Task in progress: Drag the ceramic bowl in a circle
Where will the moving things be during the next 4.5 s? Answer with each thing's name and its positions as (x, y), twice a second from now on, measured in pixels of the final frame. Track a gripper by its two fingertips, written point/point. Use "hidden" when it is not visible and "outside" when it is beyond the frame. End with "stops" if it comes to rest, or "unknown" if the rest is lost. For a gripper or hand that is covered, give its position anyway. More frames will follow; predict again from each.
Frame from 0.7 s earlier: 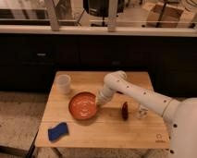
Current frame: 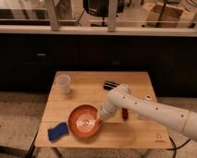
red-orange ceramic bowl: (85, 121) (93, 117) (101, 113) (98, 115) (93, 120) (87, 124) (106, 123) (104, 113) (87, 108) (82, 112)
robot's right gripper: (102, 125)/(100, 125) (121, 128)/(119, 128) (118, 116)/(116, 116) (100, 110)/(98, 110) (93, 118)/(91, 118) (106, 127)/(104, 127) (122, 125)/(120, 124) (116, 115)/(114, 114) (99, 112)/(97, 112) (98, 120)/(97, 120)

